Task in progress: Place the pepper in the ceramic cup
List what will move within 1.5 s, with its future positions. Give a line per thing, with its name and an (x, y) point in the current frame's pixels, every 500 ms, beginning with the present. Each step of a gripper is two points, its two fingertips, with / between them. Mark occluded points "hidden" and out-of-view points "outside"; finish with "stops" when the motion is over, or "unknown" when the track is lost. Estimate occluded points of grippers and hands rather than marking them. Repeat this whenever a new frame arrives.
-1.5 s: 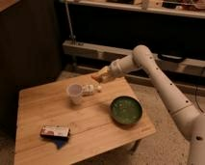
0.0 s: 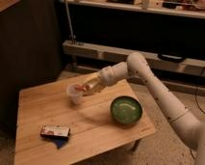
robot's right gripper: (86, 87)/(85, 86) (85, 90)/(84, 89) (82, 89)/(81, 88) (80, 89)/(79, 88)

